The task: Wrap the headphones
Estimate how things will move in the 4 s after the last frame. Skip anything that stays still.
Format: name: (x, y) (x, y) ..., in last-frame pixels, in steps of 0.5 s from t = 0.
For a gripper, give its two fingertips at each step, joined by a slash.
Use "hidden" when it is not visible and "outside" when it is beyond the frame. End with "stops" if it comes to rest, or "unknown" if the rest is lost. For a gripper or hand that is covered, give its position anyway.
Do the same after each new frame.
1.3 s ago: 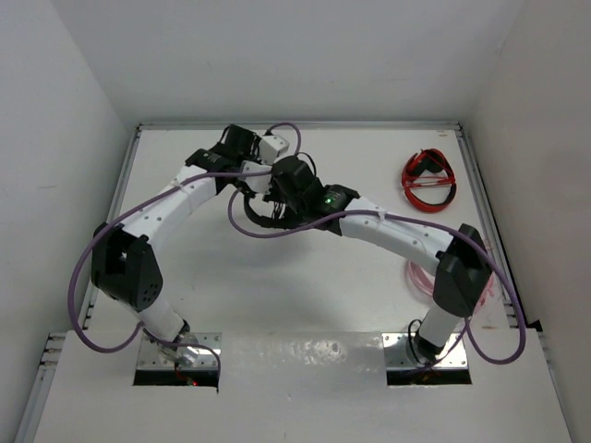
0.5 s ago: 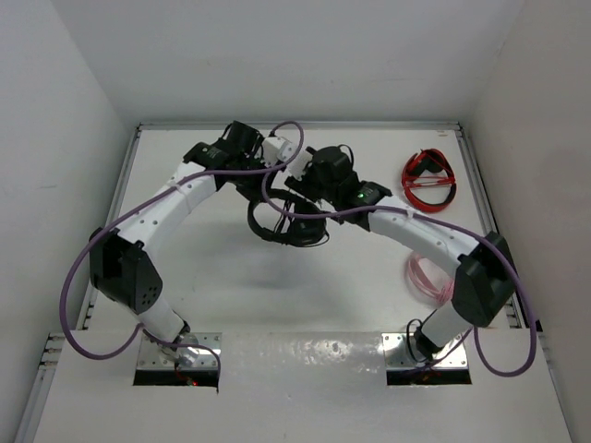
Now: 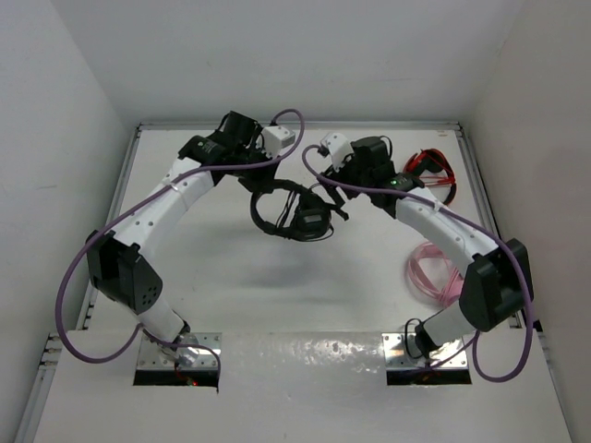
black headphones: (294, 211) (297, 207) (303, 175) (280, 163) (239, 167) (199, 165) (192, 178) stops
robot's left gripper: (272, 190)/(273, 191) (278, 187)/(279, 188) (284, 160)/(285, 160) (255, 147)/(256, 147) (206, 163)/(208, 163) (162, 164)/(163, 164) (146, 187)/(174, 182) (122, 173)/(155, 167) (120, 229)/(155, 227)
robot's right gripper: (330, 191)/(348, 172) (331, 199)/(347, 186) (331, 228)/(344, 226) (339, 219)/(357, 212) (343, 231)/(363, 225) (344, 234)/(365, 228) (346, 235)/(367, 229) (351, 228)/(375, 223) (362, 235)/(389, 234)

